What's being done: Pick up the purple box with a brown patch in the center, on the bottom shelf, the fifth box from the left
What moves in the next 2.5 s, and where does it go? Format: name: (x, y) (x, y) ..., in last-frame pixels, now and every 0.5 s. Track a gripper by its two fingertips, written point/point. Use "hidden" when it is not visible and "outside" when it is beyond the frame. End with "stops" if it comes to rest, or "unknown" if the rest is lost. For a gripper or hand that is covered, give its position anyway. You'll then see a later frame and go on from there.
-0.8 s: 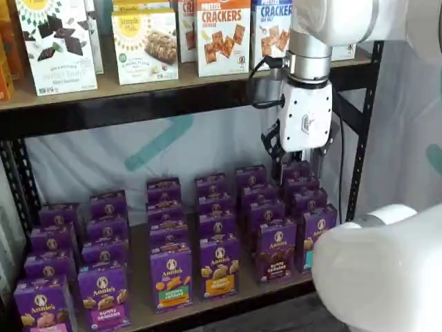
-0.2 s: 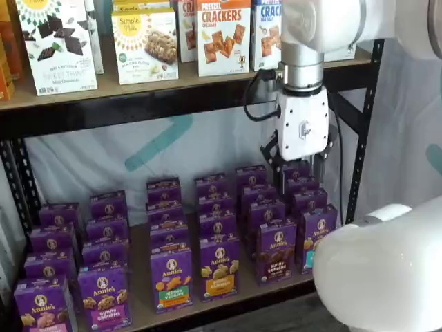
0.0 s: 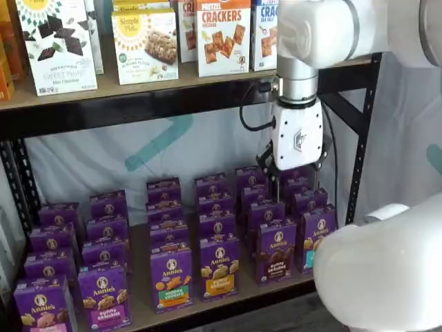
white robot gripper with black fingers: (278, 203)/(316, 193) (268, 222)/(304, 212) (262, 237)/(297, 227) (261, 240)/(295, 231) (260, 241)/(294, 234) (259, 241)/(292, 234)

